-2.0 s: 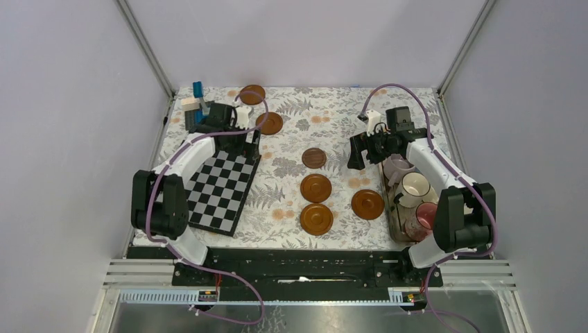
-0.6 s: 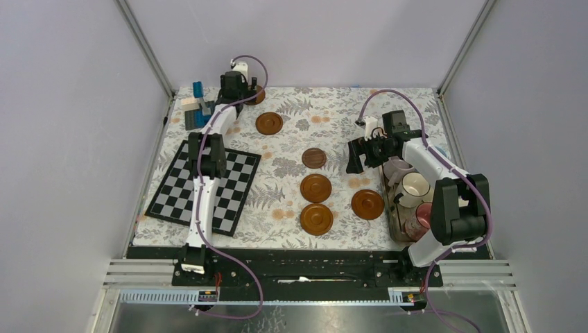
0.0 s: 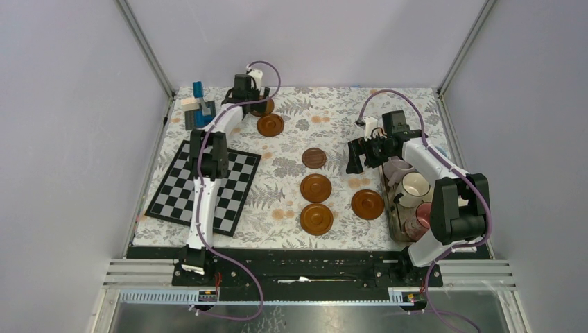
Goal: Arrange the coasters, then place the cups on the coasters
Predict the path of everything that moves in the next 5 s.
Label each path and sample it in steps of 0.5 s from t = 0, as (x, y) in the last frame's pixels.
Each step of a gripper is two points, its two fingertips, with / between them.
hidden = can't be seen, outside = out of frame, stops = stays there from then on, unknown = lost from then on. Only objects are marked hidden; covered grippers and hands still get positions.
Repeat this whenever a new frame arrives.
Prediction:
brown wooden coaster: (262, 107) (283, 129) (309, 140) (313, 141) stops
brown wooden coaster: (270, 125) (281, 152) (282, 155) (282, 155) (282, 155) (279, 149) (275, 139) stops
robot's left gripper: (245, 101)/(264, 106) (270, 122)/(286, 129) (298, 133)/(310, 139) (276, 132)/(292, 137) (267, 146)/(282, 151) (269, 142)/(280, 146) (261, 131)/(274, 134) (253, 119)/(274, 125) (254, 141)/(273, 150) (258, 145)/(275, 154) (258, 145)/(275, 154)
robot's right gripper: (347, 171)/(364, 164) (347, 170)/(364, 163) (349, 163)/(366, 157) (347, 154)/(362, 149) (323, 147)/(337, 142) (318, 142)/(332, 138) (318, 143)/(332, 139) (327, 134)/(343, 125) (355, 192)/(365, 176) (365, 199)/(370, 180) (364, 202)/(368, 186)

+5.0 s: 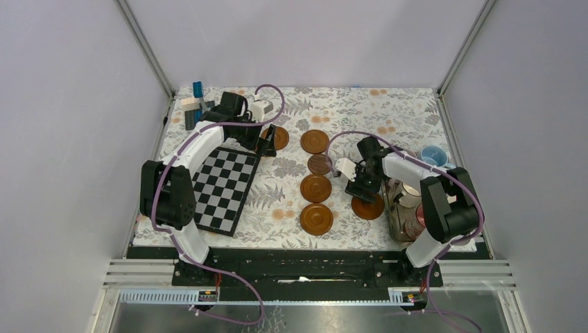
brown wooden coaster: (316, 188) (316, 188) (316, 188) (316, 188) (316, 188) (316, 188) (316, 188) (316, 188) (316, 188) (305, 185) (271, 177)
brown wooden coaster: (367, 204) (360, 192) (351, 158) (350, 147) (349, 144) stops
black and white checkerboard: (206, 186) (206, 186) (206, 186) (205, 186) (201, 186) (192, 186) stops
robot's left gripper: (258, 145)/(275, 154) (258, 146)/(276, 154) (256, 145)/(275, 153) (265, 163)/(280, 170) (259, 159)/(273, 163) (250, 155)/(267, 157) (254, 152)/(270, 156) (278, 161)/(293, 171) (299, 173)/(312, 188) (293, 173)/(303, 184) (257, 169)/(266, 174)
robot's right gripper: (364, 202)/(368, 186) (358, 188)/(362, 176) (350, 154)/(358, 145) (350, 143)/(359, 135) (346, 141)/(361, 131) (345, 140)/(360, 130) (350, 140)/(363, 131) (350, 138)/(366, 128) (348, 119)/(365, 110) (354, 150)/(370, 141) (342, 187)/(354, 174)

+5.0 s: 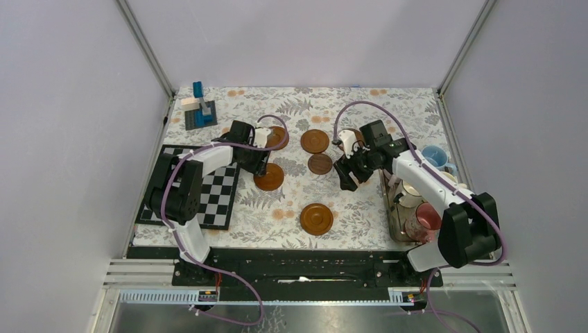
brown wooden coaster: (316, 219) (316, 219) (316, 219) (317, 219) (335, 202) (352, 186) (352, 186) (352, 186) (352, 184) (351, 179) (351, 177)
robot's left gripper: (256, 169)/(265, 174) (256, 168)/(266, 172) (246, 146)/(265, 149) (240, 143)/(259, 144) (258, 146)/(273, 151) (291, 155)/(301, 162) (298, 154)/(308, 161) (299, 151)/(311, 160) (303, 149)/(312, 158) (309, 161)/(317, 170) (310, 158)/(317, 165)
robot's right gripper: (341, 188)/(353, 175) (335, 201)/(345, 186) (320, 215)/(327, 196) (320, 217)/(326, 199) (341, 197)/(349, 184) (353, 170)/(363, 161) (352, 169)/(362, 159) (352, 180)/(363, 169) (354, 180)/(363, 171) (353, 173)/(363, 164) (354, 172)/(365, 163)

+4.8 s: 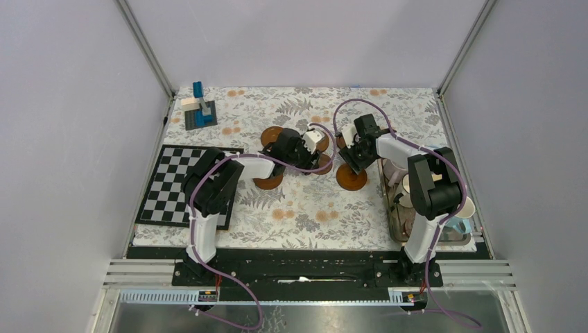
small dark wooden coaster: (320, 164) (318, 166) (313, 174) (311, 178) stops
robot's left gripper: (311, 158)/(319, 165) (307, 162)/(314, 170) (301, 170)/(308, 178) (300, 174)/(306, 182) (300, 157)/(309, 165) (266, 126)/(283, 134) (257, 140)/(275, 149) (272, 148)/(288, 161) stops
robot's right gripper: (354, 172)/(364, 163) (353, 168)/(364, 158) (351, 165)/(363, 155) (350, 162)/(362, 153) (345, 152)/(357, 142) (333, 149)/(344, 139) (378, 147)/(395, 135) (449, 178)/(470, 174) (459, 224)/(481, 221) (453, 231)/(471, 228) (453, 229)/(466, 226)

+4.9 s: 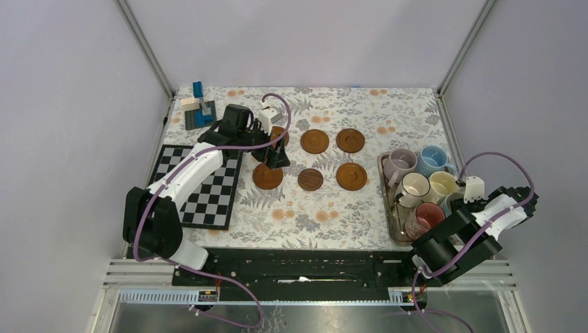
light blue mug with white interior: (456, 210) (455, 209) (455, 206) (475, 185) (433, 127) (359, 114) (298, 108) (282, 120) (274, 126) stops
robot's left gripper: (274, 151)/(290, 163) (274, 152)/(290, 164) (275, 151)/(290, 163) (275, 151)/(291, 163) (264, 140)/(282, 148) (241, 131)/(262, 135) (227, 130)/(249, 133) (220, 128)/(242, 130) stops
robot's right gripper: (452, 229)/(467, 226) (456, 228)/(462, 227) (459, 228)/(463, 227) (482, 207)/(487, 206) (443, 147)/(447, 145) (355, 127)/(358, 124) (306, 124)/(308, 122) (287, 135)/(289, 133) (284, 137)/(287, 135) stops

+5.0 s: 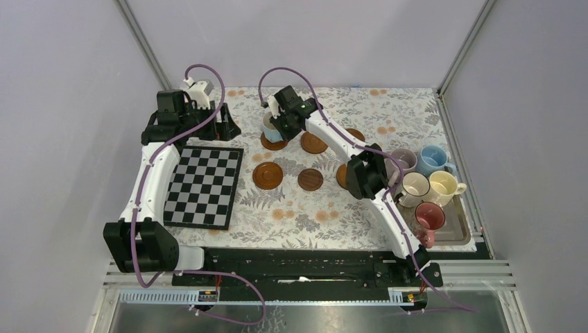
robot's right gripper: (284, 139)/(287, 137) (281, 138)/(286, 133) (284, 139)/(287, 136) (285, 140)/(288, 137) (286, 141)/(288, 138) (286, 141)/(289, 138) (288, 143)/(291, 141) (289, 144)/(292, 141) (284, 146)/(295, 137) (295, 145)/(312, 129) (382, 132)/(404, 121)

